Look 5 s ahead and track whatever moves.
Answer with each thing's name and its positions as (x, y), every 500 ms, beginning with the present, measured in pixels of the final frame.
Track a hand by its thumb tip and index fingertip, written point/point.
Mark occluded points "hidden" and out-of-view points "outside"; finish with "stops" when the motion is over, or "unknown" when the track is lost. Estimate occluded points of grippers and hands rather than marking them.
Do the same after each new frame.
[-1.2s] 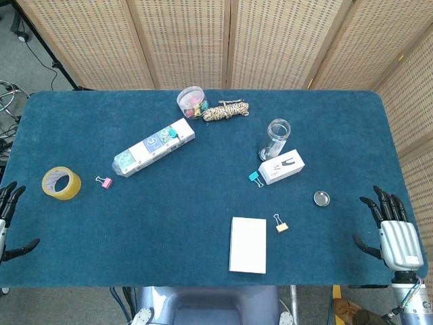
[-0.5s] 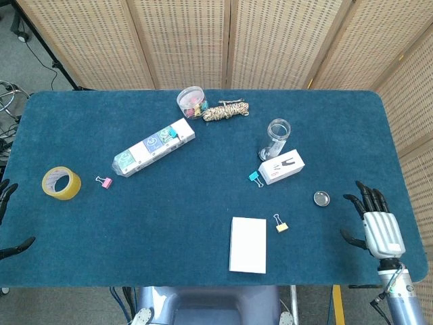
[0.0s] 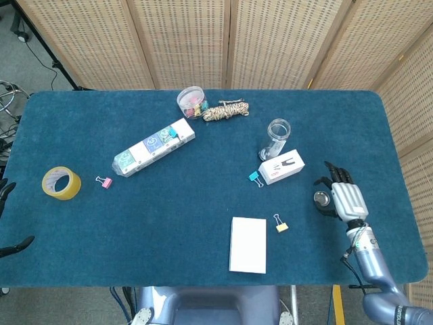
small round metal strainer lid: (321, 198) (321, 198) (321, 198) (321, 198) (321, 197) (323, 189) (322, 168) (307, 134) (294, 127) (286, 125) (281, 126)
right robot hand: (316, 202)/(314, 184) (315, 201)/(315, 186) (316, 201)/(317, 190) (316, 200)/(318, 192) (319, 198)/(320, 192) (324, 191)/(322, 185) (324, 169)/(322, 164) (310, 134)/(308, 130) (296, 126)/(293, 122) (287, 125)/(285, 121) (283, 125)/(280, 121)

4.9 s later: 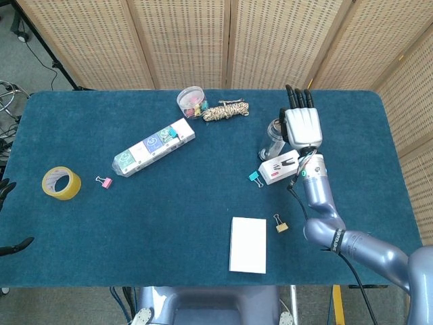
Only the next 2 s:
right robot hand: (283, 125)/(281, 121) (281, 127)/(279, 123) (287, 129)/(283, 118) (317, 146)/(315, 121) (356, 198)/(368, 149)

